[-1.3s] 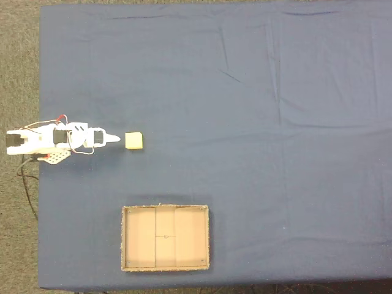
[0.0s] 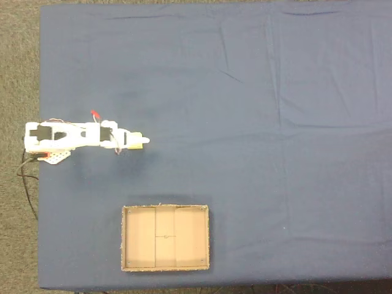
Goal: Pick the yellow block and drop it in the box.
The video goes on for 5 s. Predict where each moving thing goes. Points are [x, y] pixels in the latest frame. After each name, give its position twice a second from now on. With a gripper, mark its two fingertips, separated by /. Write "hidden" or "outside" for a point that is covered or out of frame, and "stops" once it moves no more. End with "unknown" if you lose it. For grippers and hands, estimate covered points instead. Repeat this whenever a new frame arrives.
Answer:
yellow block: [134, 140] [137, 162] [139, 183] [141, 205] [152, 218] [161, 228] stops
gripper: [120, 142]/[92, 144] [128, 142]/[112, 145] [134, 143]/[124, 145] [145, 206]/[138, 201] [153, 234]/[144, 229] [146, 212]/[122, 202] [120, 143]/[120, 143] [121, 139]/[121, 139] stops

